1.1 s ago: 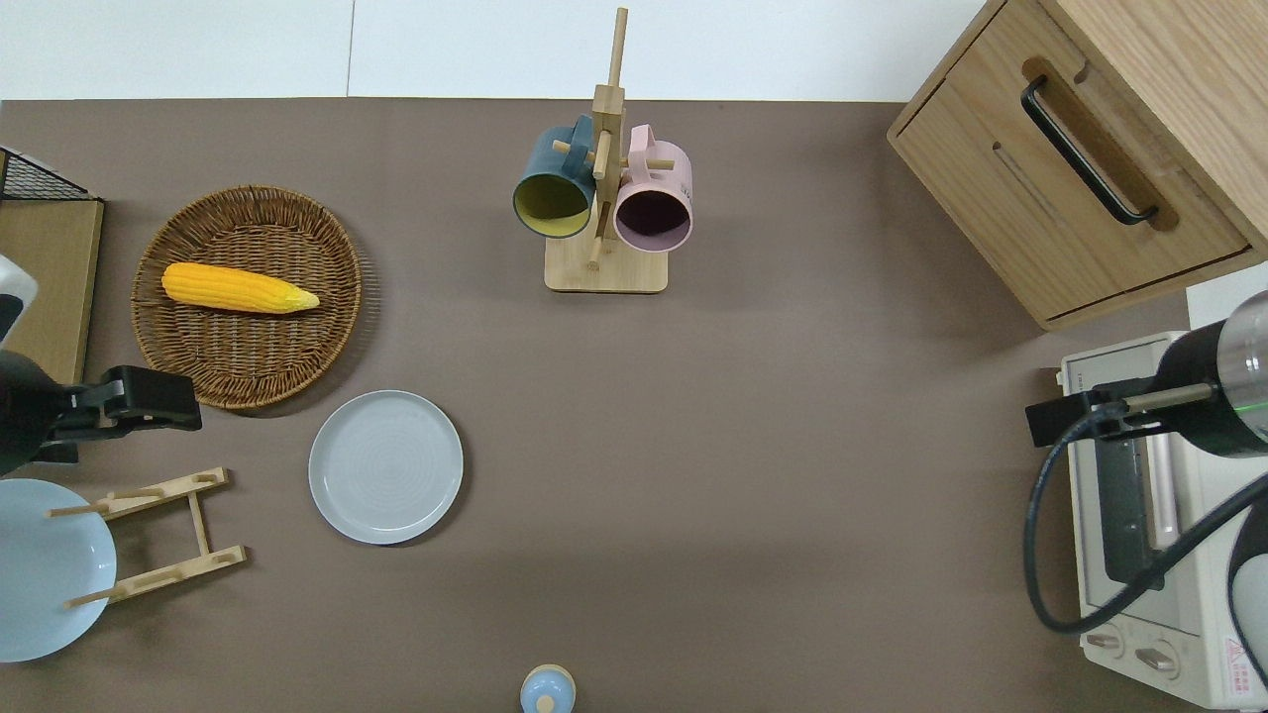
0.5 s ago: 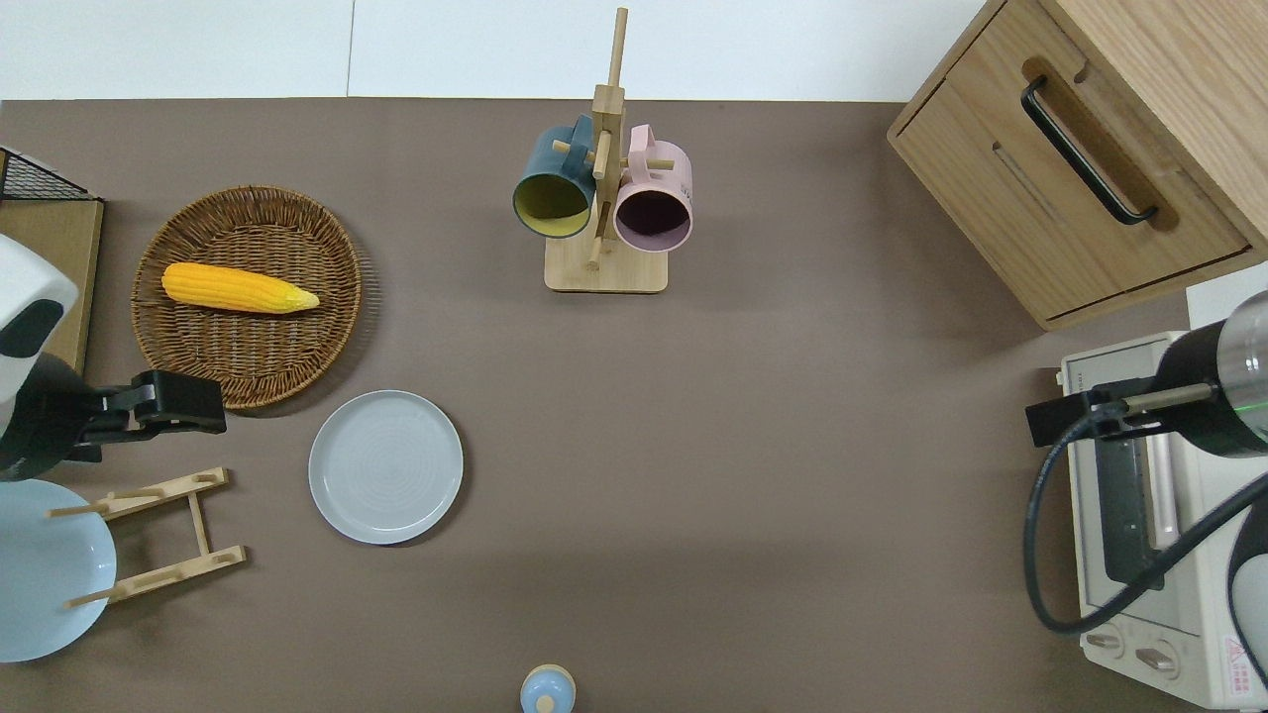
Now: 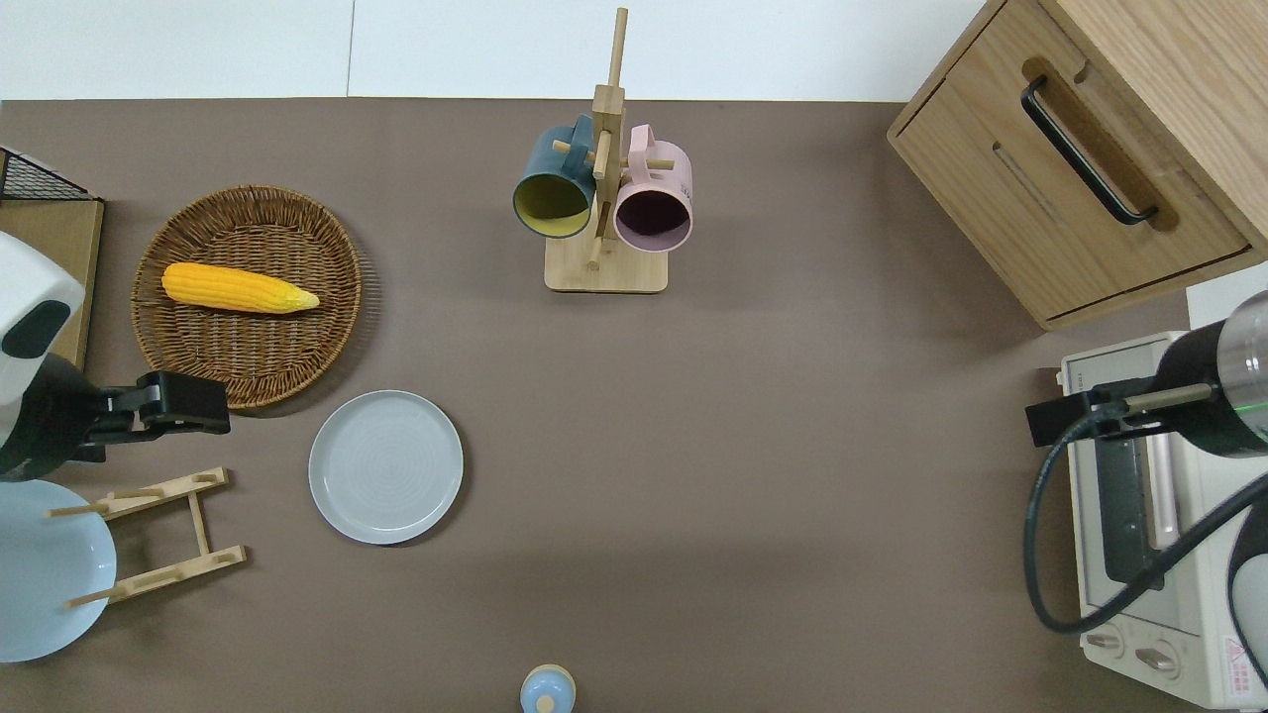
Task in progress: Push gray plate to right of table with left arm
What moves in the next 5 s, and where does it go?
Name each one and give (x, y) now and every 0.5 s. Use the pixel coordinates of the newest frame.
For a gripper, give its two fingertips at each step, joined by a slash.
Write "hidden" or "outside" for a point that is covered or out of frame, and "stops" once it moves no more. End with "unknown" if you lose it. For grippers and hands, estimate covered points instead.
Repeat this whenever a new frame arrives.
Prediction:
gray plate: (386, 467) (386, 467) (386, 467) (386, 467) (386, 467) (386, 469) (426, 475) (576, 479) (671, 485) (728, 489) (775, 489)
robot's left gripper: (223, 425)/(107, 453) (204, 427)/(91, 456) (219, 434)/(121, 457) (272, 457)/(195, 475) (316, 486)/(248, 502) (324, 492)/(310, 496) (365, 491)/(362, 492) (511, 502)/(509, 503) (629, 516)/(627, 517) (700, 520)/(698, 521) (732, 506)/(687, 526)

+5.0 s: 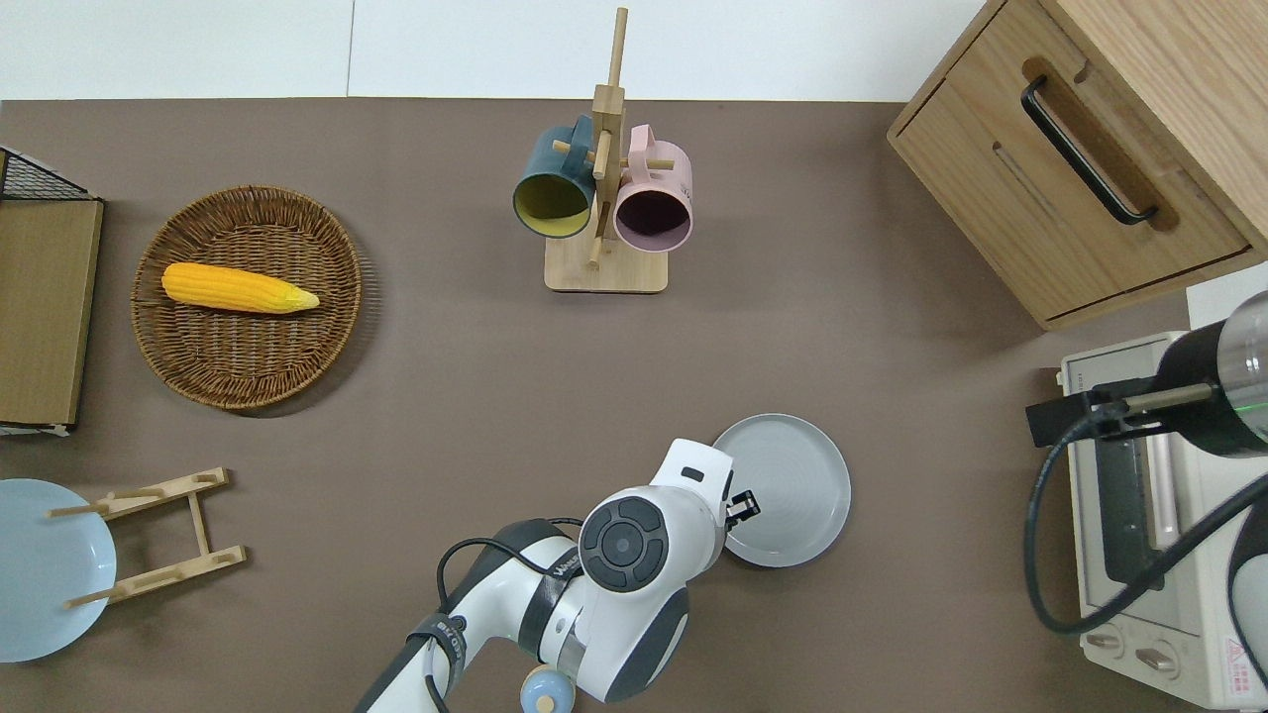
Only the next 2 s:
robot's left gripper: (732, 506)/(687, 526) (585, 446)/(506, 460) (409, 397)/(320, 404) (244, 397)/(133, 401) (168, 418)/(45, 427)

